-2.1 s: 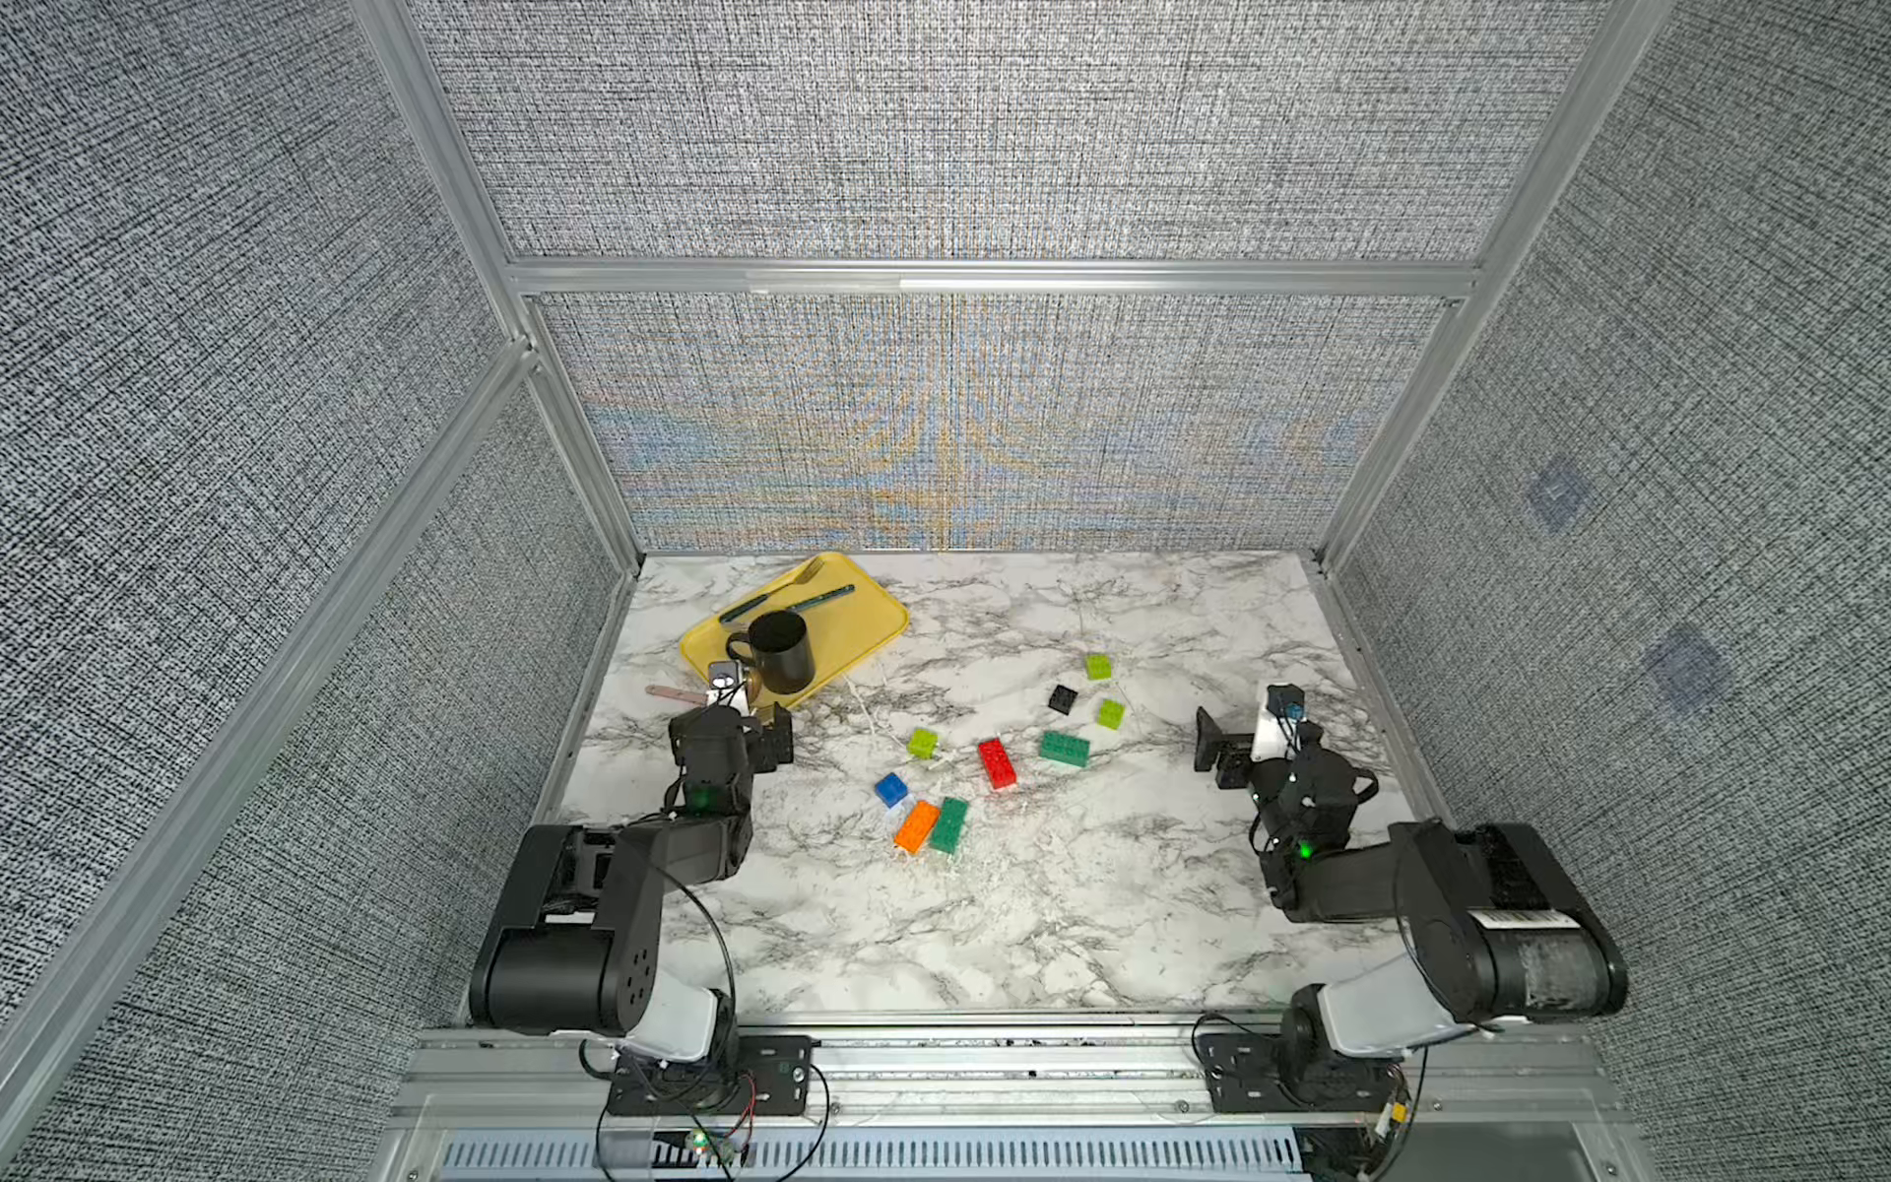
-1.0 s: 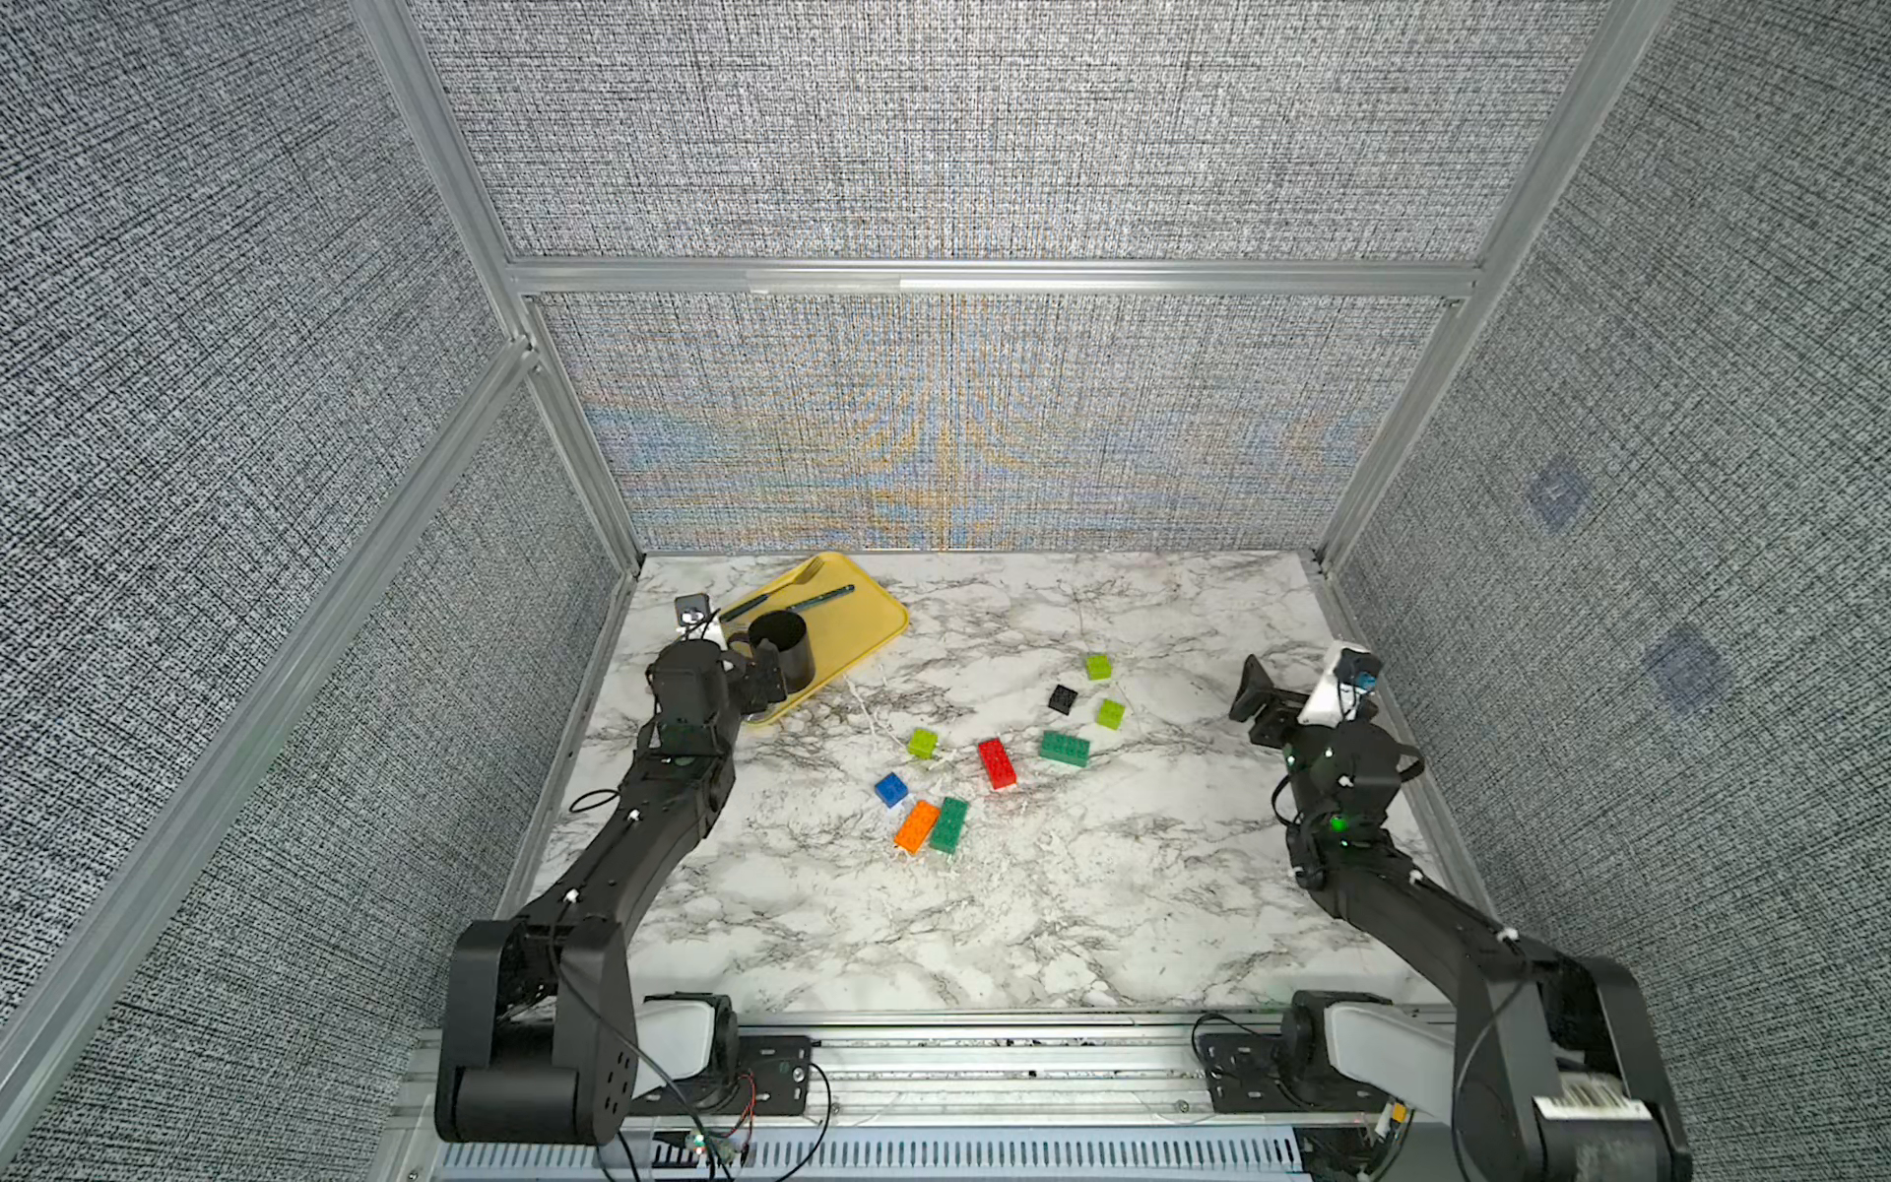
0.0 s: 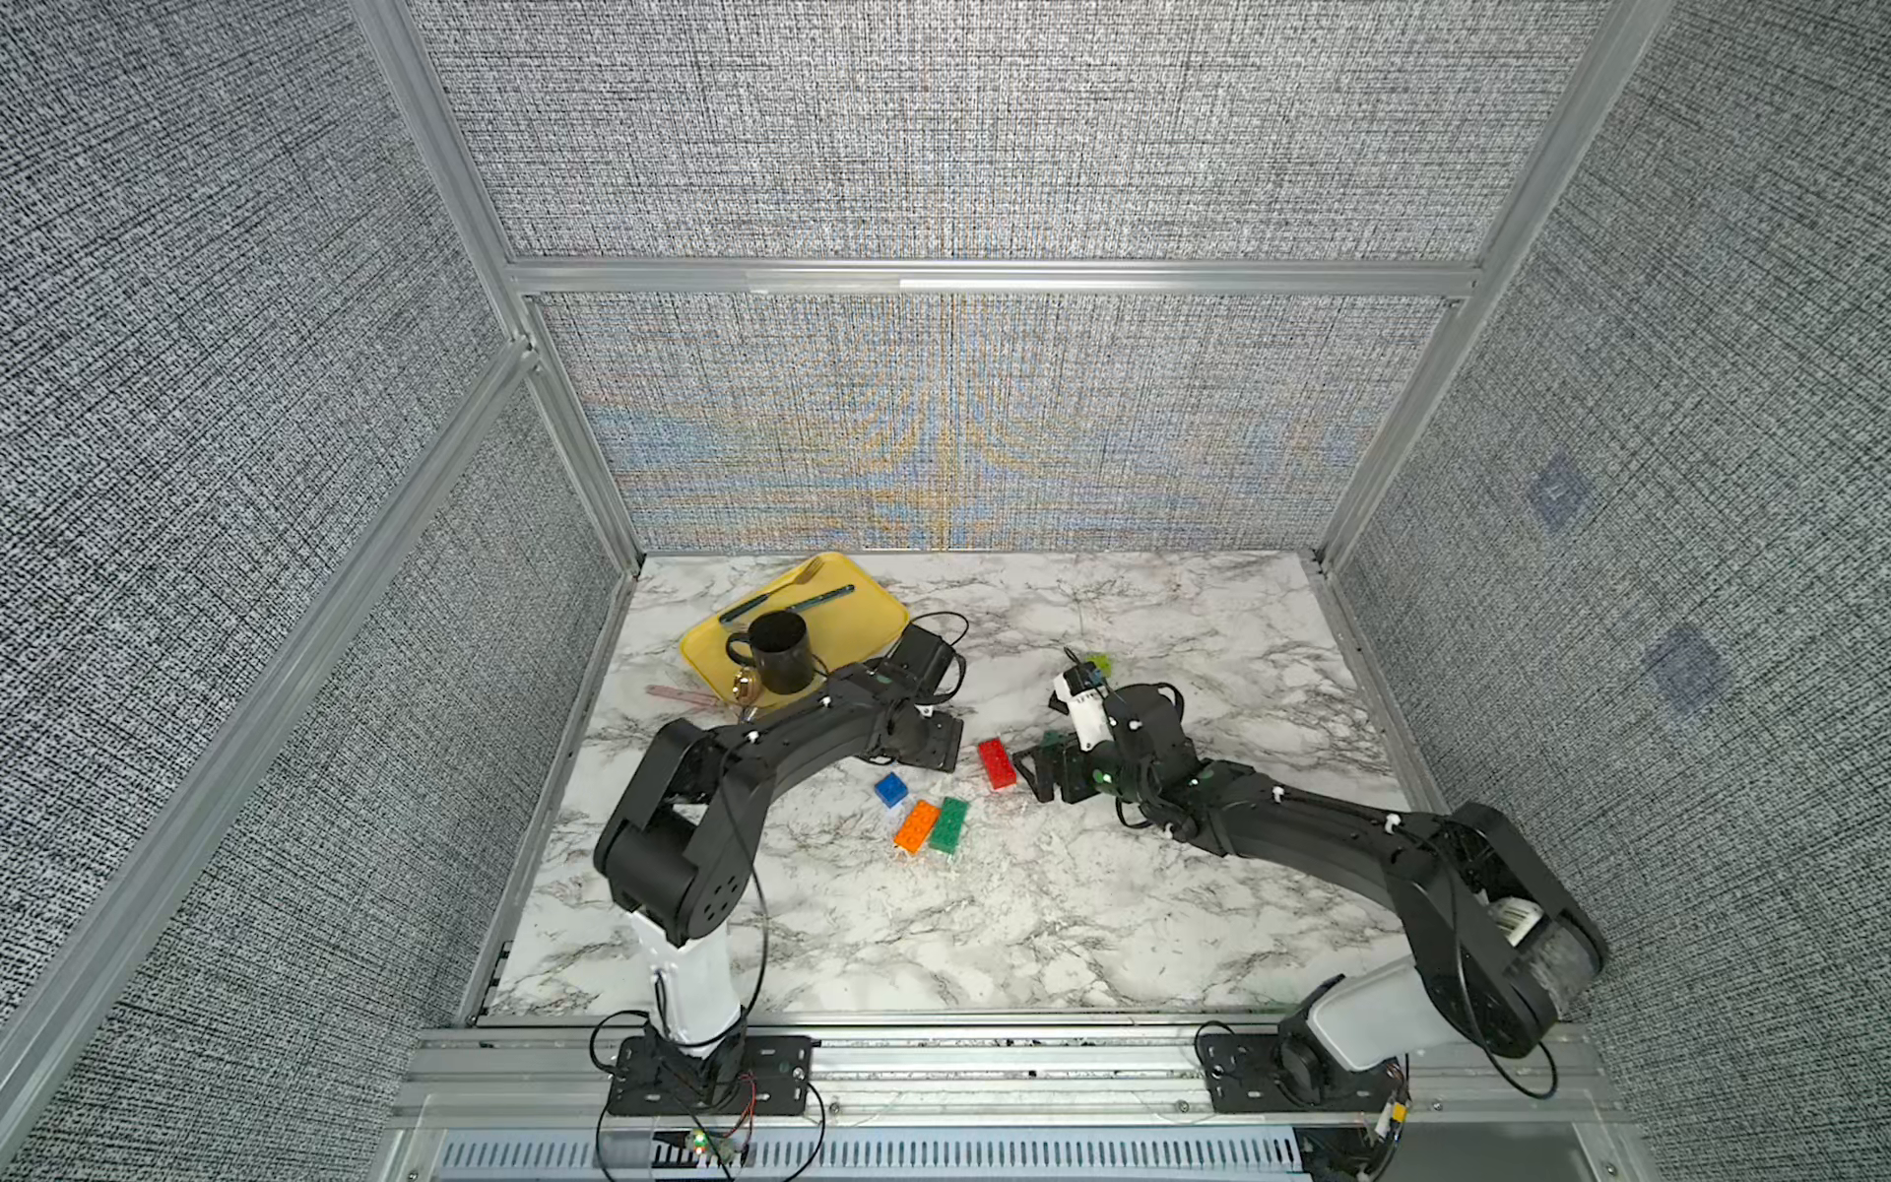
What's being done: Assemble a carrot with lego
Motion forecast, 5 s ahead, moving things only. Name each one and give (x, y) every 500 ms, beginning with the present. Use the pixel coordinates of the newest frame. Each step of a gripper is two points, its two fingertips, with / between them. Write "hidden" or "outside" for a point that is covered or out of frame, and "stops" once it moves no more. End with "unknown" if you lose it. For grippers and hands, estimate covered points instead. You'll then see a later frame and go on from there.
robot's left gripper: (895, 742)/(949, 752) (917, 738)/(946, 746) (954, 762)/(977, 767) (1007, 826)/(1031, 830) (1002, 826)/(1042, 832) (966, 797)/(1015, 804) (960, 788)/(1009, 796) (908, 762)/(958, 766) (831, 730)/(883, 727) stops
robot's right gripper: (1015, 758)/(1069, 740) (1020, 768)/(1074, 751) (1081, 746)/(1136, 741) (1123, 730)/(1177, 739) (1108, 709)/(1156, 722) (1087, 696)/(1130, 708) (1095, 703)/(1123, 711) (1088, 698)/(1107, 697) (1001, 804)/(1009, 784) (1007, 835)/(1010, 814) (1009, 836)/(1013, 815)

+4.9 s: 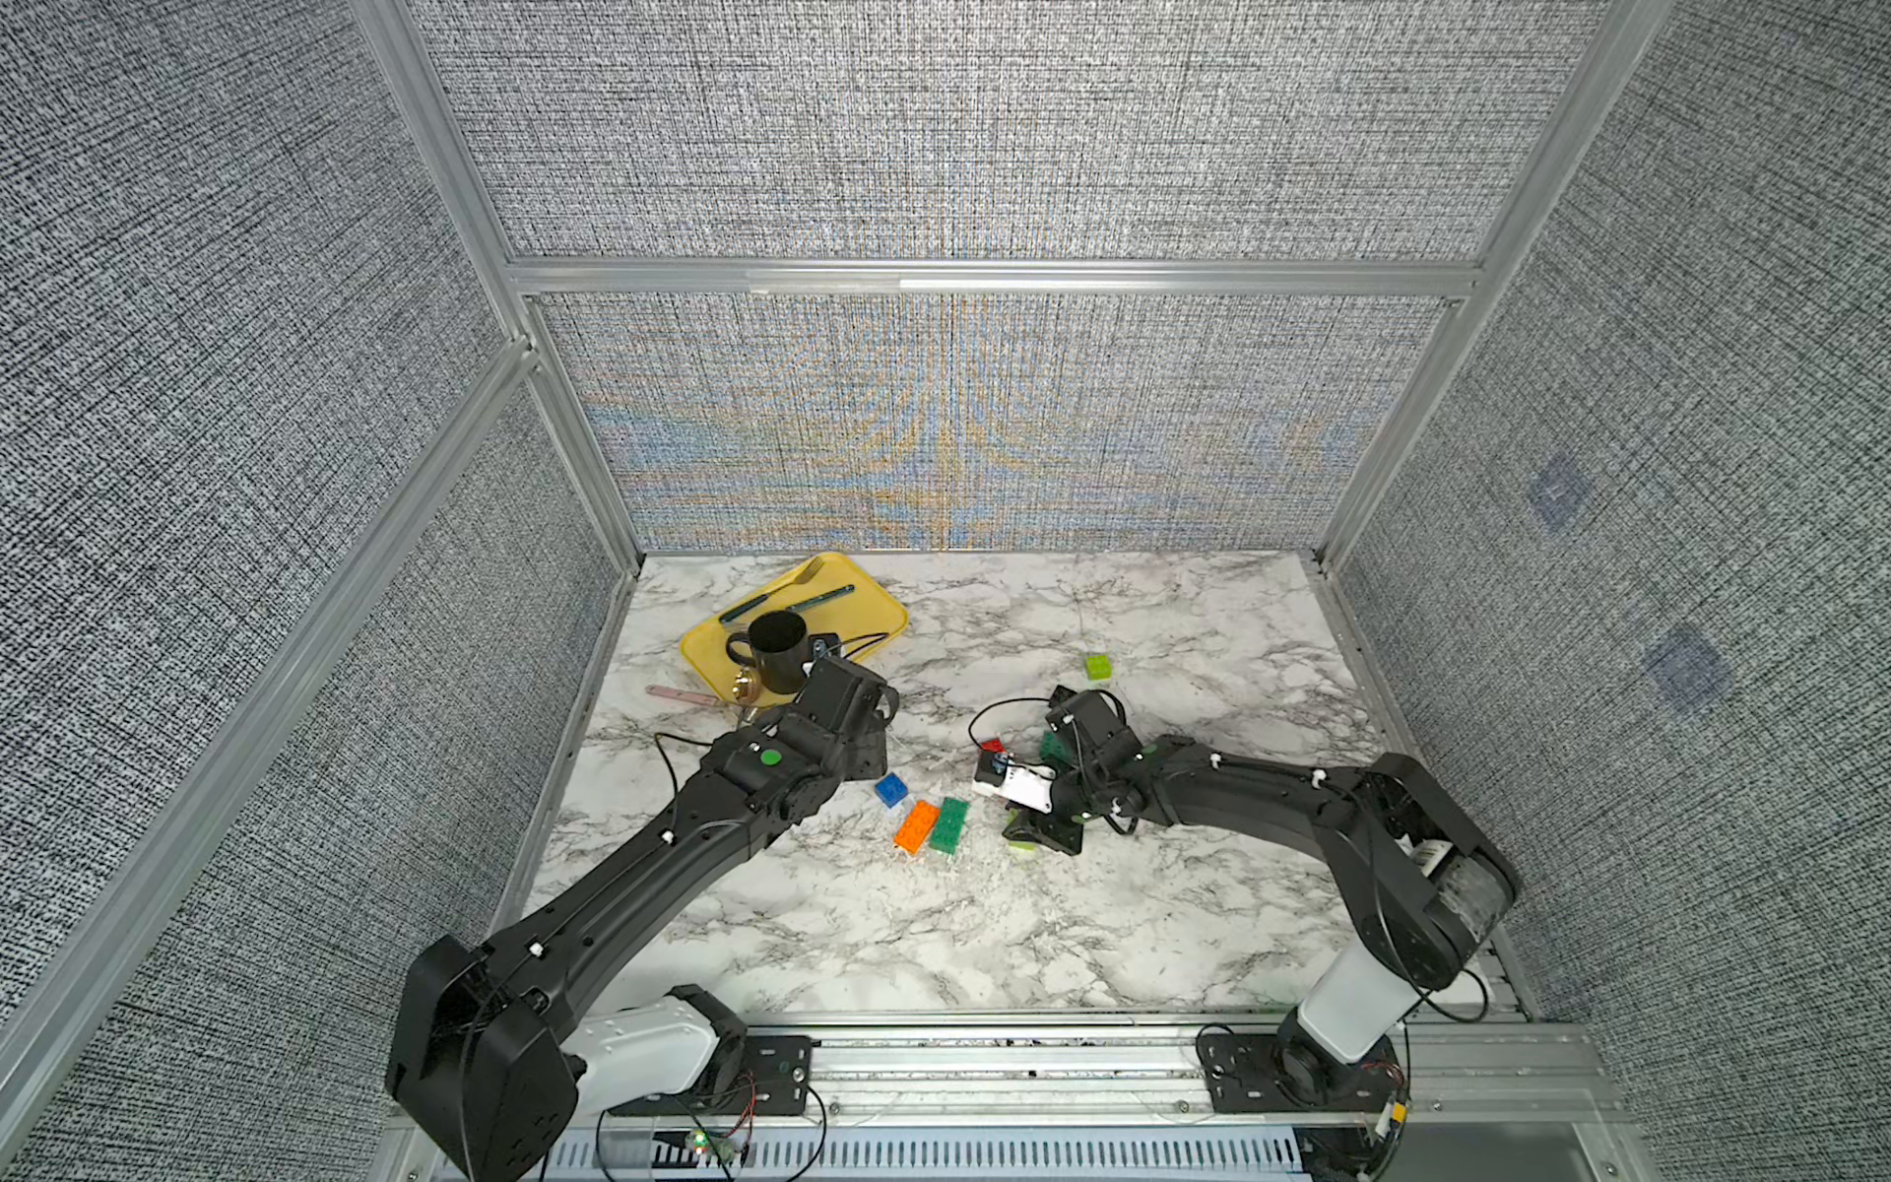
small lime brick: (1022, 836) (1030, 845) (1039, 843) (1047, 846) (1050, 849) (1052, 851) (1052, 851) (1052, 851) (1062, 854) (1043, 844) (1017, 842)
robot's right gripper: (1007, 835)/(1011, 814) (1016, 840)/(1021, 820) (1029, 843)/(1035, 820) (1037, 851)/(1043, 827) (1032, 841)/(1045, 803) (1038, 844)/(1051, 811) (1046, 846)/(1055, 825) (1047, 848)/(1055, 829) (1057, 856)/(1065, 836) (1043, 852)/(1051, 833) (1013, 845)/(1015, 824)

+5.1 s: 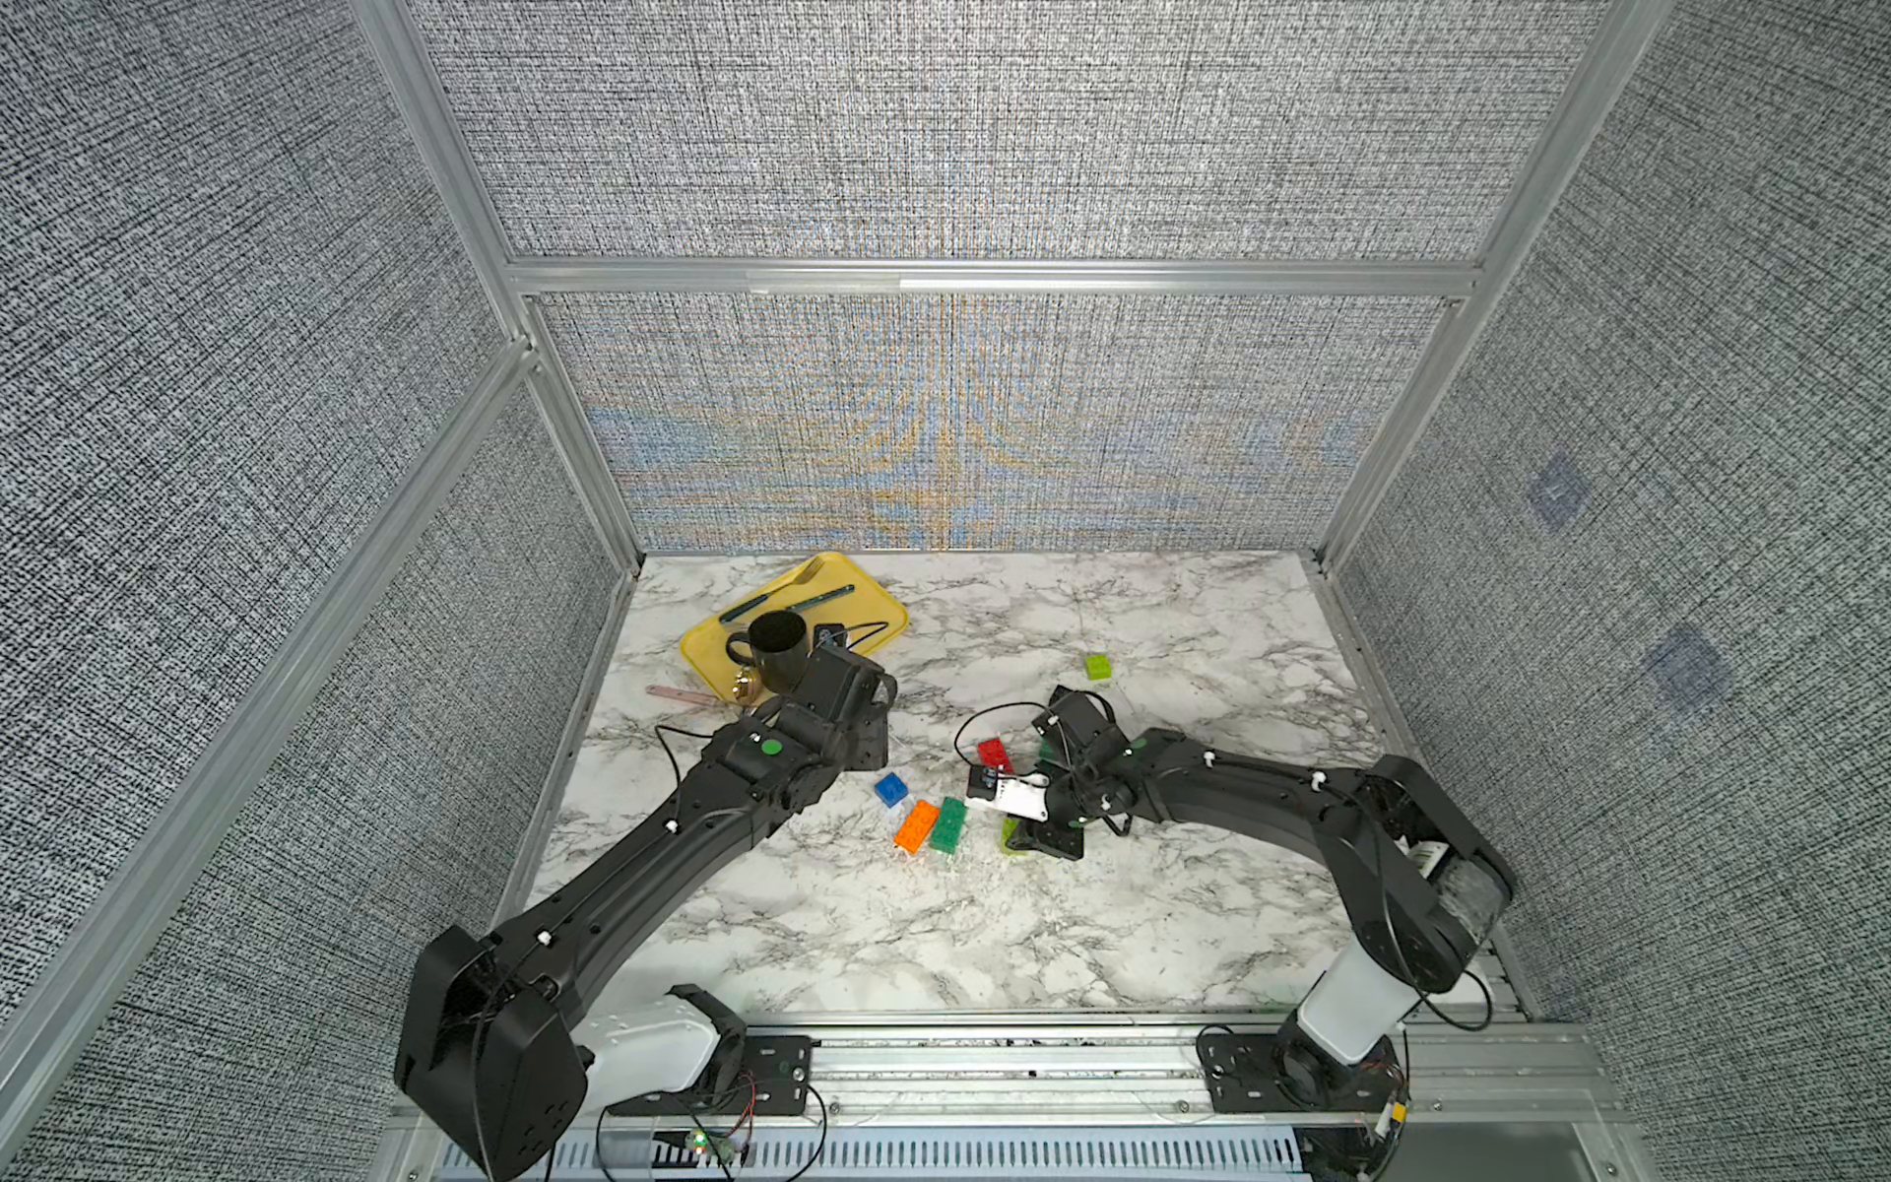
long green brick: (949, 824) (949, 824) (949, 824) hidden hidden hidden (1019, 813) (1019, 824) stops
robot's left gripper: (822, 721)/(874, 720) (847, 780)/(898, 781) (916, 867)/(958, 874) (922, 839)/(968, 849) (941, 822)/(969, 831) (949, 789)/(969, 803) (1007, 801)/(1014, 824) (1016, 815)/(1018, 839) stops
robot's right gripper: (1010, 846)/(1012, 823) (1015, 832)/(1025, 779) (1053, 771)/(1082, 733) (1057, 765)/(1088, 729) (1064, 760)/(1098, 727) (1120, 737)/(1163, 718) (1144, 733)/(1190, 719) stops

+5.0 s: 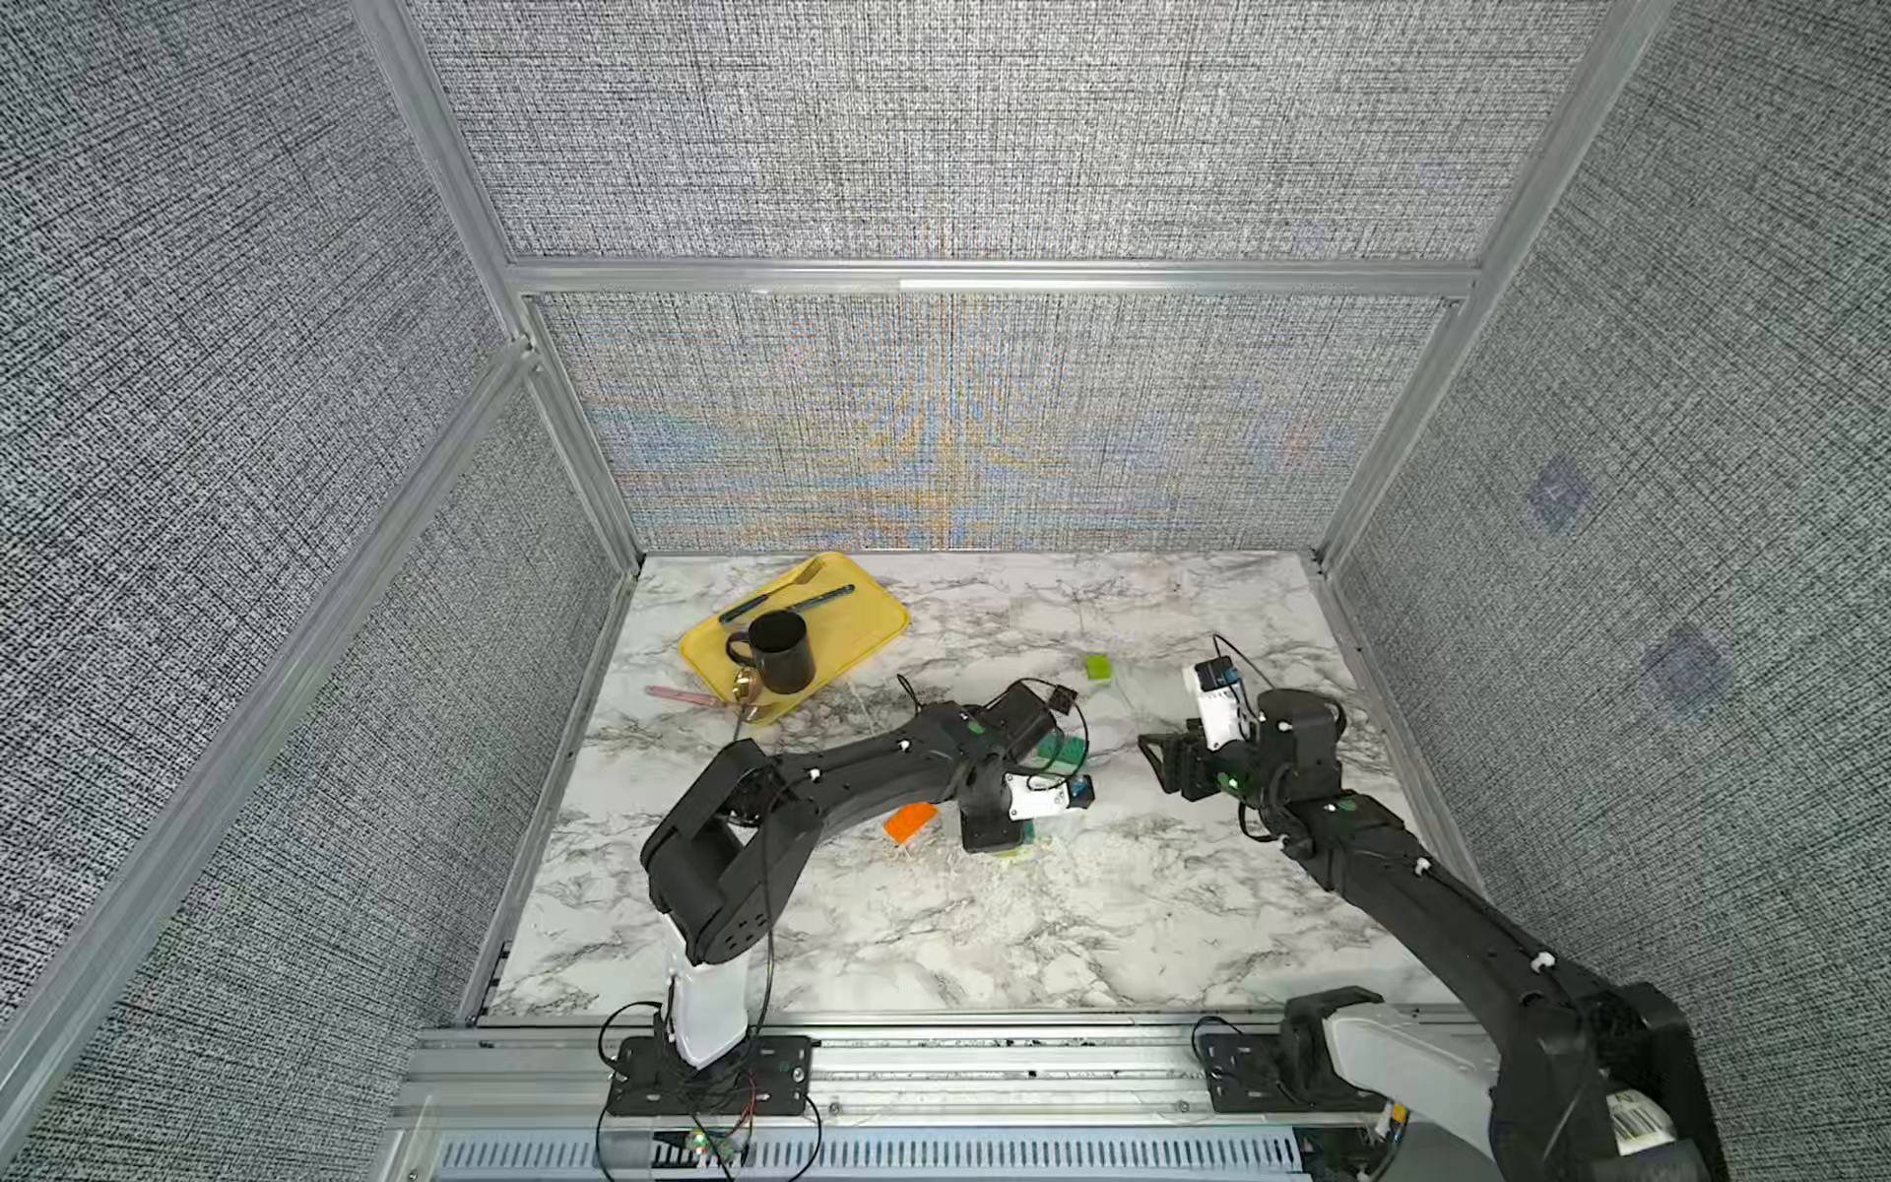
long green brick: (1064, 748) (1064, 748) hidden hidden hidden hidden (1043, 762) (990, 807) stops
robot's left gripper: (1004, 820)/(1006, 844) (994, 806)/(998, 843) (989, 752)/(1005, 799) (958, 709)/(990, 749) (943, 699)/(979, 737) (921, 692)/(961, 727) (845, 690)/(895, 709) (777, 696)/(836, 702) stops
robot's right gripper: (1139, 740)/(1185, 726) (1092, 741)/(1134, 722) (1051, 720)/(1092, 704) (1034, 759)/(1072, 743) (1040, 749)/(1068, 736) (1049, 752)/(1070, 742) (1027, 766)/(1040, 749) (979, 821)/(979, 797) stops

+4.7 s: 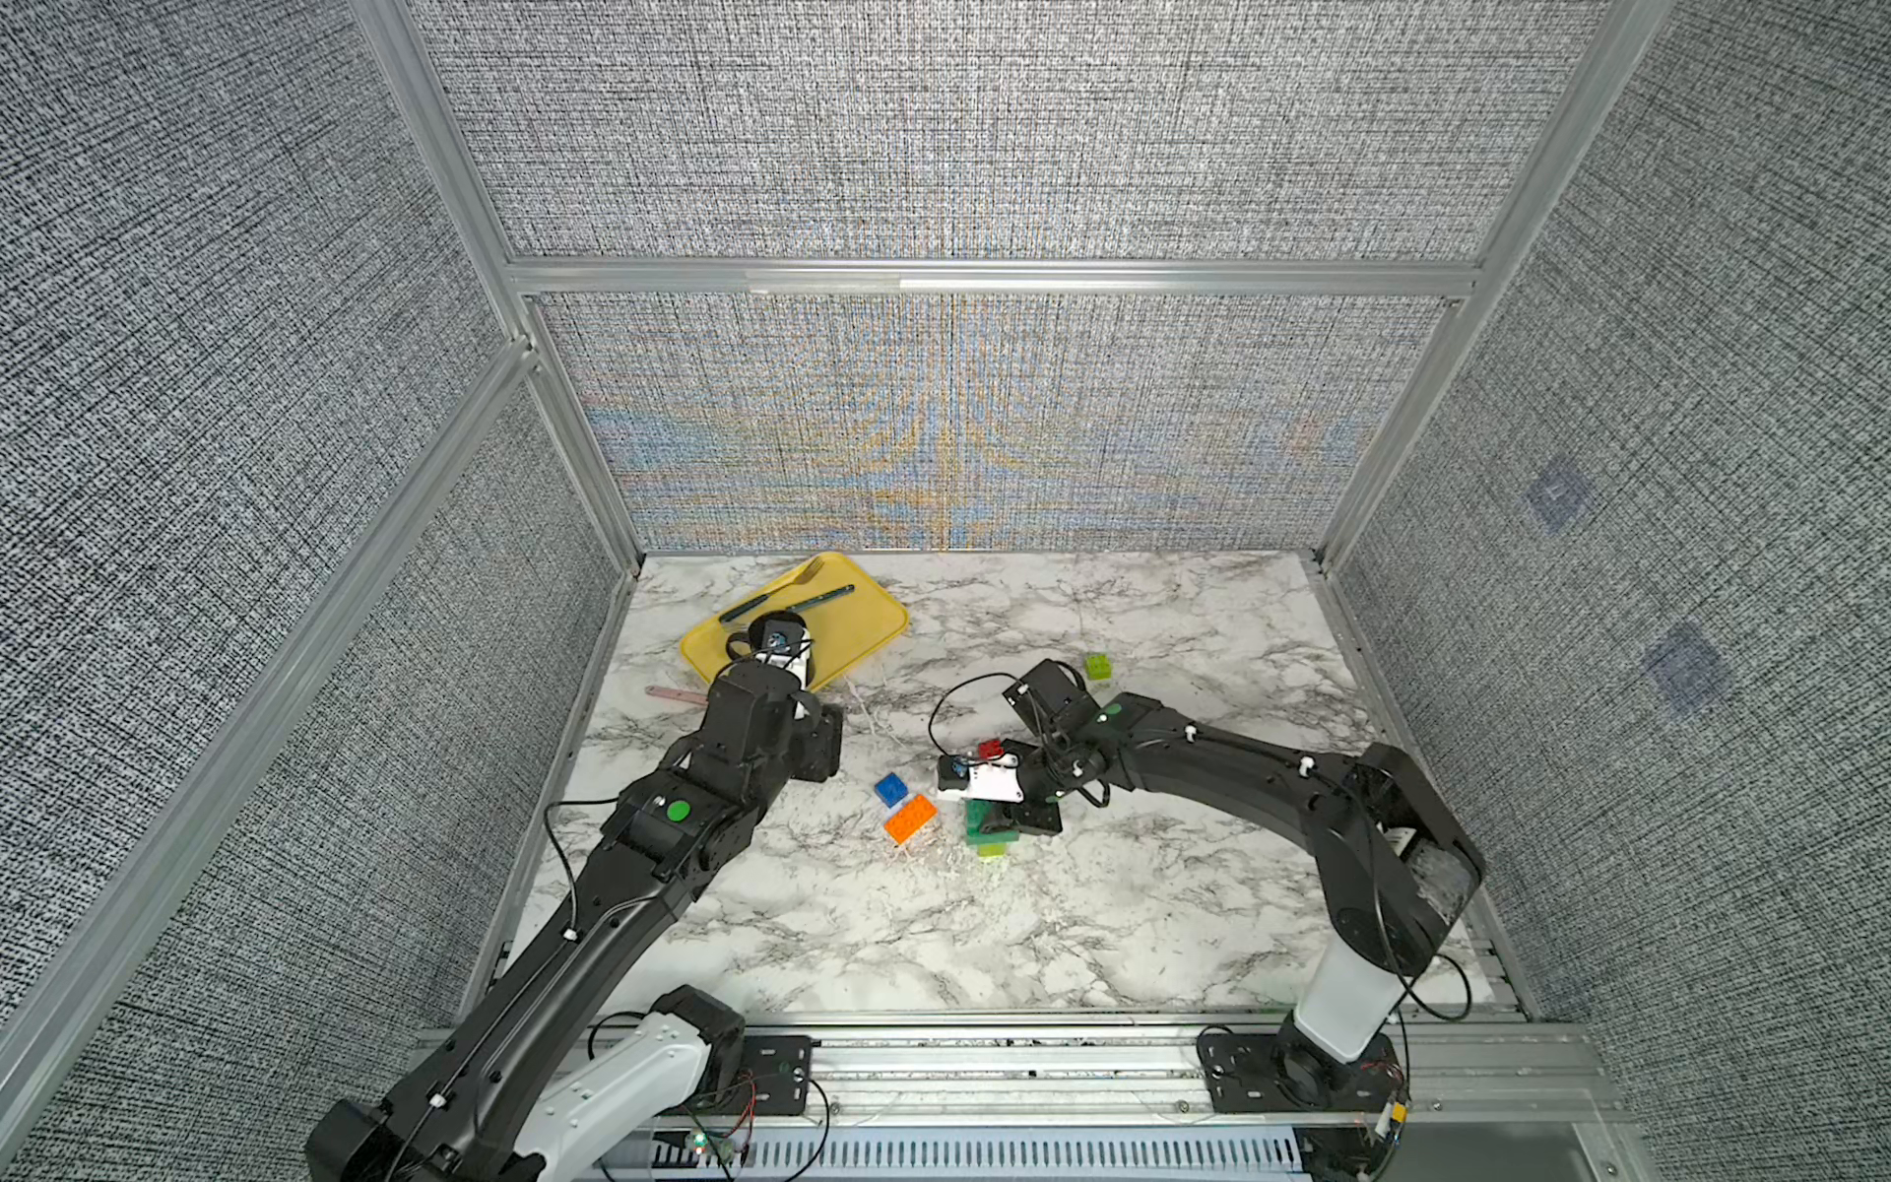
robot's left gripper: (773, 701)/(833, 708) (774, 702)/(833, 710) (776, 703)/(835, 711) (779, 702)/(838, 711) (781, 700)/(840, 709) (782, 699)/(841, 708) (787, 701)/(845, 710) (793, 703)/(851, 713) (820, 711)/(875, 719) stops
robot's right gripper: (982, 830)/(980, 807) (983, 831)/(981, 808) (986, 833)/(983, 810) (983, 838)/(981, 815) (984, 837)/(981, 814) (980, 842)/(978, 819) (994, 840)/(993, 816) (994, 834)/(995, 793) (992, 736)/(1021, 697) (971, 734)/(1013, 707) (977, 764)/(1014, 741)

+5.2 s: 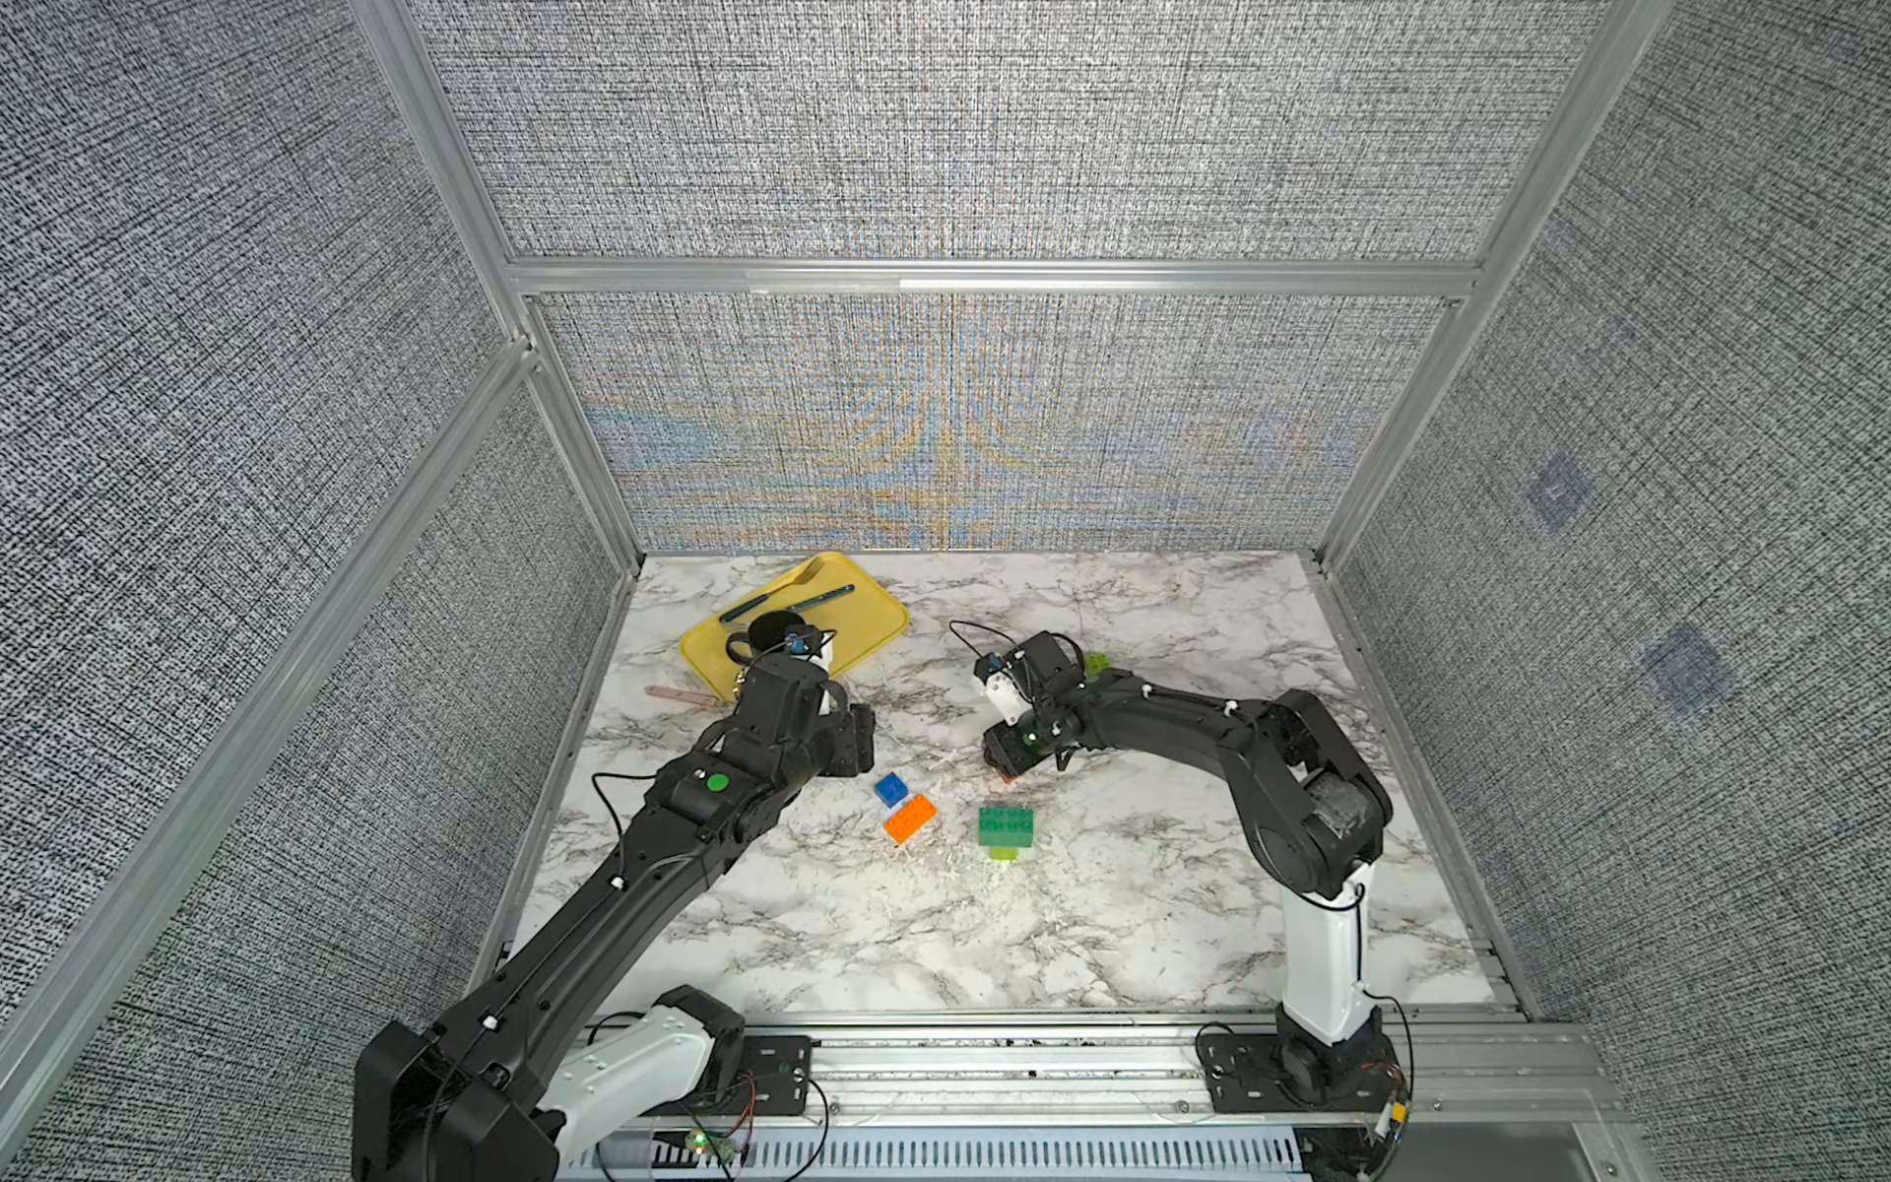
long red brick: (996, 762) hidden hidden hidden (1031, 764) (1003, 802) stops
robot's right gripper: (988, 757)/(1014, 741) (1055, 765)/(1072, 757) (1058, 774)/(1086, 763) (1063, 767)/(1081, 759) (1018, 773)/(1029, 753) (998, 818)/(1000, 795) (998, 828)/(999, 805) (998, 829)/(998, 806) (1004, 830)/(1004, 807) (1000, 831)/(1000, 808) (990, 838)/(990, 815)

